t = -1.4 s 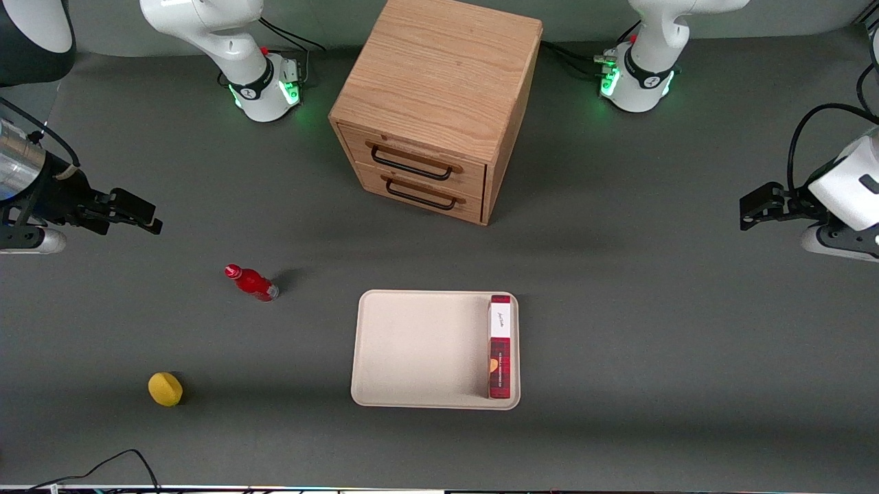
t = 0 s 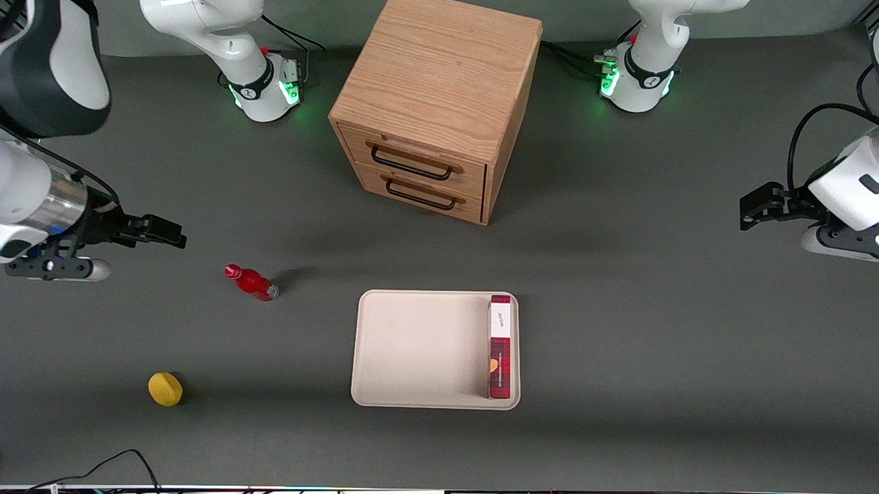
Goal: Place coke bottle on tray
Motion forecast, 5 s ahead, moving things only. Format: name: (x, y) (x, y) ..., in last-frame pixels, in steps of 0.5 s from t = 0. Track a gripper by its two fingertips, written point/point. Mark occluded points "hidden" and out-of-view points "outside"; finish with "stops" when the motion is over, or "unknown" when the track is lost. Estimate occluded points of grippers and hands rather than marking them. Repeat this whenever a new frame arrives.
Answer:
red coke bottle: (251, 283) (251, 283) (251, 283) (251, 283) (251, 283) (249, 284) (195, 249) (177, 239) (255, 263) (320, 323) (354, 350)
gripper: (138, 243)/(183, 244) (188, 255)/(229, 255) (204, 258)/(244, 256) (209, 272)/(247, 270) (223, 276)/(241, 275) (225, 276)/(238, 276) (157, 239)/(174, 240) (134, 228)/(152, 229) (225, 250)/(242, 252) (292, 315)/(308, 316) (345, 345)/(360, 345)

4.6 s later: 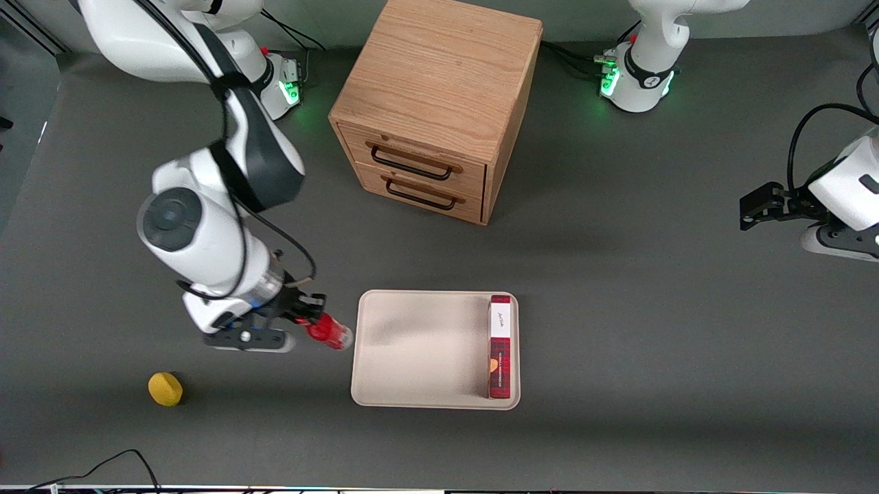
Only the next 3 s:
red coke bottle: (327, 331) (357, 353) (369, 364) stops
gripper: (302, 320)/(318, 321) (346, 348)/(361, 348) (348, 356)/(362, 356) (344, 358)/(363, 357) (329, 360)/(369, 359) (279, 338)/(324, 340) (183, 292)/(231, 290)

